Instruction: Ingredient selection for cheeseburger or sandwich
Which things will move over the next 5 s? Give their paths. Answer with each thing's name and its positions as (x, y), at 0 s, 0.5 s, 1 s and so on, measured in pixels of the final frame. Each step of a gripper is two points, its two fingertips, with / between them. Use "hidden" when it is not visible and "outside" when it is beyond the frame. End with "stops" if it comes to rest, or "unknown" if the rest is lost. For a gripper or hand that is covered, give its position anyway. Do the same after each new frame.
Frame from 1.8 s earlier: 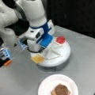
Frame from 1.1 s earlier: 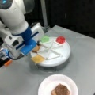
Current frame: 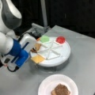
robot gripper: (35, 50)/(27, 61) (35, 51)/(28, 63) (34, 51)/(29, 64) (33, 51)/(30, 64) (34, 51)/(32, 64) (35, 52)/(32, 65) (35, 53)/(33, 65) (36, 53)/(34, 64) (36, 54)/(35, 63) (36, 55)/(35, 61) (36, 57)/(36, 59)

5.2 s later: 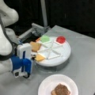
yellow cheese slice: (39, 58) (36, 56) (35, 57) (38, 63) (44, 72) (50, 80) (56, 87) (61, 91) (64, 93) (63, 92) (61, 90)
robot gripper: (36, 57)/(35, 59) (33, 55)/(33, 57) (32, 56)/(31, 59) (35, 62)/(34, 64) (41, 71)/(40, 73) (47, 79)/(46, 81) (52, 85)/(52, 88) (57, 89)/(56, 91) (61, 90)/(60, 92) (60, 89)/(59, 91) (58, 87)/(57, 90)

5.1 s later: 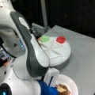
robot gripper: (58, 87)/(57, 89) (58, 87)/(57, 89) (58, 87)/(57, 90) (59, 88)/(58, 90) (59, 88)/(58, 90) (59, 87)/(57, 91) (60, 83)/(56, 93) (60, 80)/(55, 93) (59, 72)/(54, 86) (58, 61)/(51, 75) (56, 50)/(47, 62)

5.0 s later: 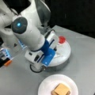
robot gripper: (56, 50)/(47, 62) (54, 45)/(44, 55) (52, 41)/(43, 50) (52, 39)/(42, 49) (52, 40)/(43, 49) (53, 42)/(45, 51) (53, 42)/(46, 52) (54, 43)/(46, 52) (54, 44)/(47, 53) (54, 44)/(47, 53) (53, 44)/(47, 54)

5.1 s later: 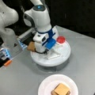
brown bread slice: (34, 47) (34, 47) (33, 48) (33, 49) (33, 51) (33, 53) (34, 54) (34, 55) (34, 55) stops
green lettuce leaf: hidden hidden hidden hidden (39, 42) (38, 43) (37, 44) (37, 44) (36, 44) (36, 44) (36, 45)
red tomato slice: (61, 40) (60, 40) (60, 39) (58, 39) (56, 38) (54, 38) hidden hidden hidden hidden hidden
robot gripper: (53, 44)/(46, 54) (53, 44)/(47, 54) (53, 44)/(47, 54) (51, 44)/(47, 55) (50, 44)/(48, 55) (49, 44)/(49, 55) (49, 43)/(50, 54) (49, 42)/(50, 53) stops

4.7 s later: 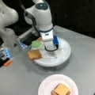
brown bread slice: (34, 55) (35, 56) (35, 57) (37, 58) (37, 59) (37, 59) (40, 60) stops
green lettuce leaf: (36, 44) (36, 45) (35, 46) (34, 48) (33, 48) (33, 48) (33, 51) stops
red tomato slice: hidden hidden hidden hidden (45, 39) (45, 39) (42, 40) stops
robot gripper: (49, 42)/(51, 53) (48, 42)/(51, 53) (48, 43)/(52, 53) (47, 44)/(52, 53) (47, 45)/(53, 53) (46, 45)/(53, 53) (46, 46)/(54, 53) (46, 46)/(54, 53) (46, 43)/(53, 51) (46, 40)/(52, 49) (46, 40)/(48, 50)

